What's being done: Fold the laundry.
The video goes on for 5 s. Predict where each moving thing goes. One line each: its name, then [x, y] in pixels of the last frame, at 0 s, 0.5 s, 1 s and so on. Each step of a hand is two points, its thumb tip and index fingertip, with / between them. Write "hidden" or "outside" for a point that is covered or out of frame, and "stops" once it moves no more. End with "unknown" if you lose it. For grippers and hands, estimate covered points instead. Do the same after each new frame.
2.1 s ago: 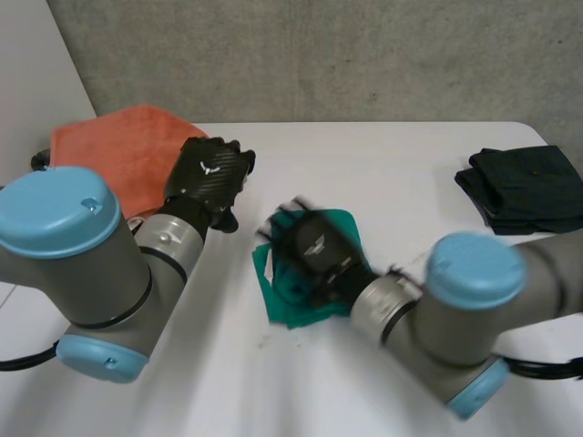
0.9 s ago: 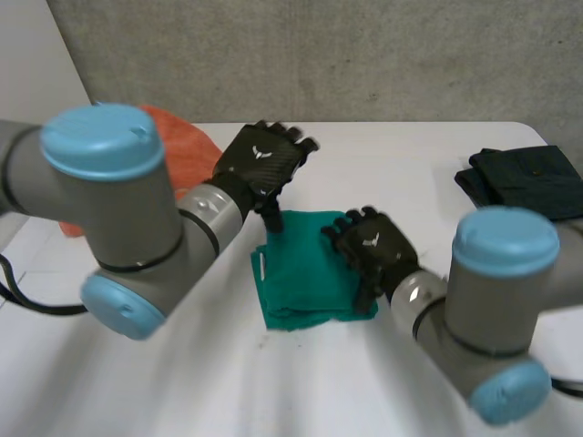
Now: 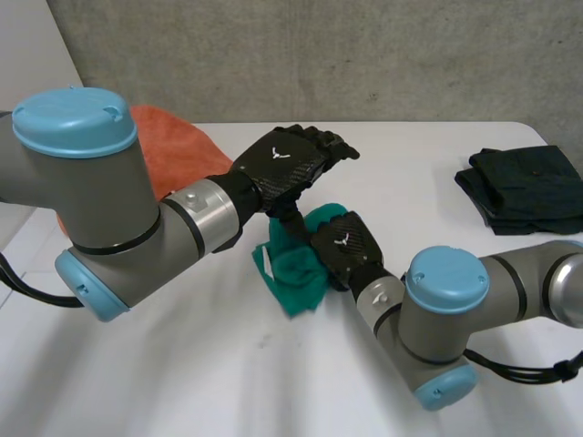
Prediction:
green towel: [305, 258] [418, 164] [539, 170] [540, 171] [541, 171] [541, 171] [541, 171] [541, 171] [541, 171] hidden [541, 171]
orange towel: [138, 168] [138, 168] [138, 168] [138, 168] [138, 168] [225, 214] [312, 259] [330, 268] [328, 268] [334, 209] [296, 228]
left robot hand: [303, 238]/[357, 156] [297, 222]/[350, 133] [310, 239]/[363, 152] [215, 203]/[256, 125] [121, 168]/[148, 98] [204, 196]/[239, 116] [288, 223]/[329, 134] [249, 263]/[284, 207] [234, 272]/[255, 240] [225, 237]/[240, 208] [221, 210]/[232, 184]
right robot hand: [330, 282]/[312, 246] [445, 172]/[428, 132] [578, 197]/[569, 155] [532, 198]/[511, 131] [487, 200]/[453, 106] [488, 234]/[453, 145] [488, 268]/[454, 184] [428, 329]/[385, 244] [413, 302]/[388, 256] [372, 170]/[337, 105] [381, 215]/[364, 135]

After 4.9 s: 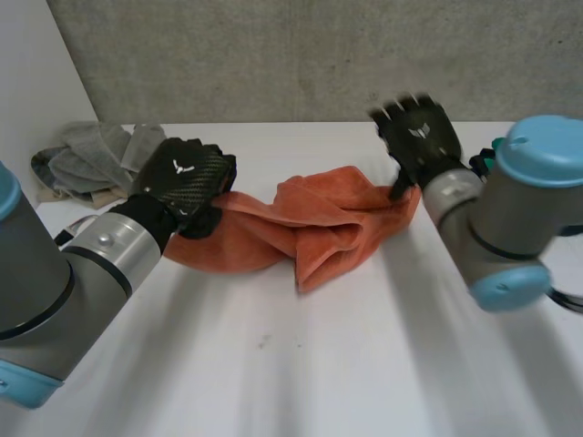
orange towel: [296, 228] [296, 228] [271, 225] [301, 168] [305, 77] [321, 201] [326, 207] [311, 180] [305, 159] [304, 142] [306, 158]
left robot hand: [218, 213]/[230, 187] [232, 199]/[243, 176] [210, 173]/[219, 152] [158, 122]/[163, 98] [160, 87]/[170, 52] [195, 217]/[214, 173] [189, 179]/[200, 152] [139, 123]/[146, 104] [125, 121]/[134, 99] [135, 156]/[150, 124] [135, 208]/[156, 169]
right robot hand: [394, 196]/[372, 113] [331, 294]/[334, 224] [342, 227]/[337, 198] [462, 148]/[438, 119] [438, 86]/[415, 48] [428, 248]/[394, 189] [446, 285]/[435, 222] [543, 163]/[532, 132] [553, 121]/[542, 101] [506, 134]/[494, 109] [489, 172]/[472, 144]

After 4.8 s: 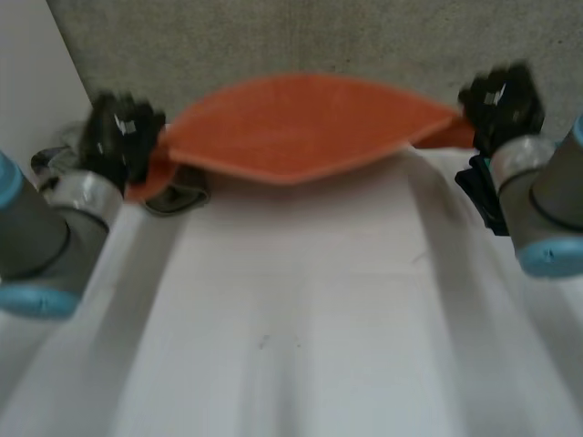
orange towel: [303, 131] [310, 197] [317, 263] [321, 303] [321, 304] [321, 305] [317, 278] [314, 245] [322, 251] [342, 254] [390, 267]
left robot hand: [141, 177]/[159, 138] [125, 254]/[151, 215] [110, 331]/[142, 292] [100, 380]/[138, 341] [100, 385]/[141, 347] [100, 390]/[144, 353] [124, 315]/[157, 283] [158, 213]/[178, 178] [172, 220]/[197, 147] [176, 243]/[198, 161] [172, 240]/[194, 156]
right robot hand: [478, 141]/[465, 114] [506, 217]/[483, 189] [534, 293]/[500, 264] [549, 340]/[509, 311] [546, 345]/[508, 316] [542, 349]/[506, 321] [513, 286]/[486, 260] [477, 206]/[461, 173] [490, 236]/[467, 177] [519, 257]/[506, 235] [514, 237]/[501, 216]

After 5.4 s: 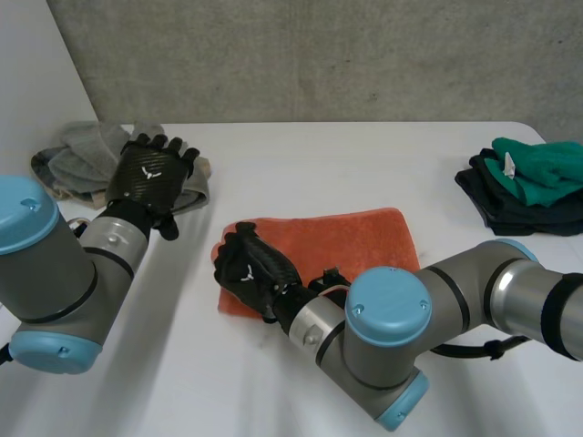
green towel: [541, 171] [541, 171] [541, 171] [541, 171] [541, 171] [541, 171] [541, 171] [541, 171] [540, 176] [541, 185] [542, 188]
orange towel: [319, 262] [306, 263] [295, 266] [290, 275] [288, 276] [286, 273] [283, 270] [335, 177] [470, 137] [547, 150] [548, 154]
left robot hand: [171, 237]/[195, 152] [200, 231]/[228, 143] [229, 226]/[259, 136] [255, 246]/[274, 156] [256, 314]/[268, 232] [273, 279]/[306, 194] [291, 245]/[343, 157] [286, 214]/[342, 121] [290, 212]/[346, 119] [303, 224]/[363, 128] [308, 211]/[371, 107]
right robot hand: [246, 291]/[220, 262] [289, 276]/[259, 239] [327, 261]/[296, 211] [338, 260]/[320, 184] [325, 306]/[303, 240] [319, 303]/[296, 247] [313, 299]/[289, 254] [364, 186]/[345, 143] [505, 142]/[496, 103] outside outside

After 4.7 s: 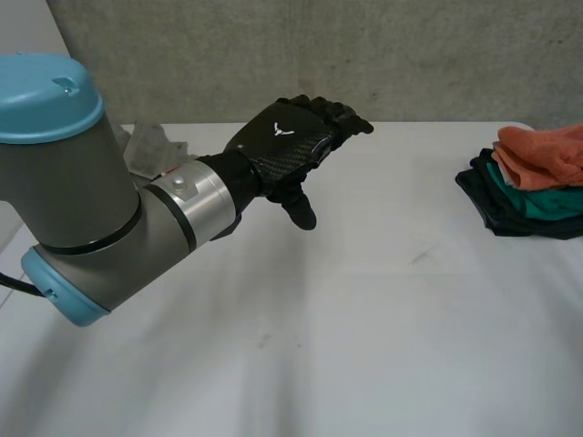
gray towel: [129, 168] [129, 168] [129, 168] [203, 206] [277, 245] [351, 283] [353, 278] [355, 279] [371, 277] stops
left robot hand: [309, 227]/[372, 129] [307, 200]/[370, 92] [126, 159]/[152, 87] [169, 191]/[203, 115] [213, 222]/[253, 143] [256, 253]/[303, 170] [228, 307]/[262, 260] [254, 292]/[281, 257] [212, 213]/[229, 185] [291, 309]/[322, 266] [297, 290]/[310, 271]
right robot hand: outside outside [463, 201]/[429, 110] [463, 228]/[422, 139] [463, 254]/[414, 167] [464, 280]/[407, 196] [392, 293]/[372, 276] [394, 292]/[374, 273] [472, 217]/[452, 194] [467, 259]/[453, 246] [482, 286]/[472, 269]

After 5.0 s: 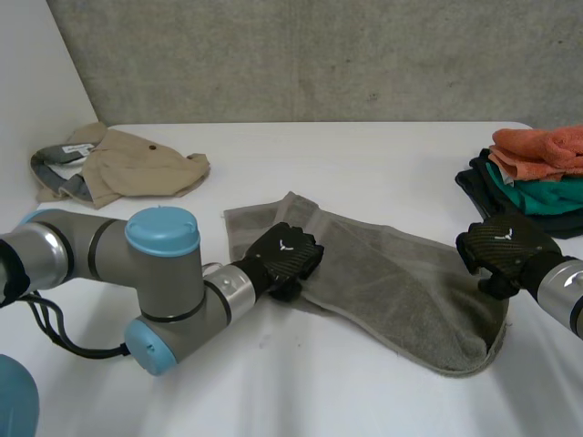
gray towel: [374, 279] [335, 254] [326, 258] [308, 189] [355, 269] [352, 275] [342, 251] [328, 208] [336, 198] [299, 70] [310, 198]
left robot hand: [297, 290]/[310, 271] [236, 191]/[244, 174] [200, 194]/[204, 178] [89, 117]/[93, 105] [169, 164]/[190, 102] [188, 295]/[206, 240] [158, 275]/[173, 232] [96, 155]/[107, 127] [118, 176]/[128, 158] outside [167, 240]/[185, 200]
right robot hand: [482, 286]/[472, 269] [500, 362]/[454, 276] [474, 290]/[457, 269] [581, 111]/[573, 93] [474, 157]/[458, 134] [481, 193]/[463, 172] [521, 169]/[504, 145] [581, 105]/[568, 73] [560, 168]/[533, 146] outside [445, 236]/[429, 209]

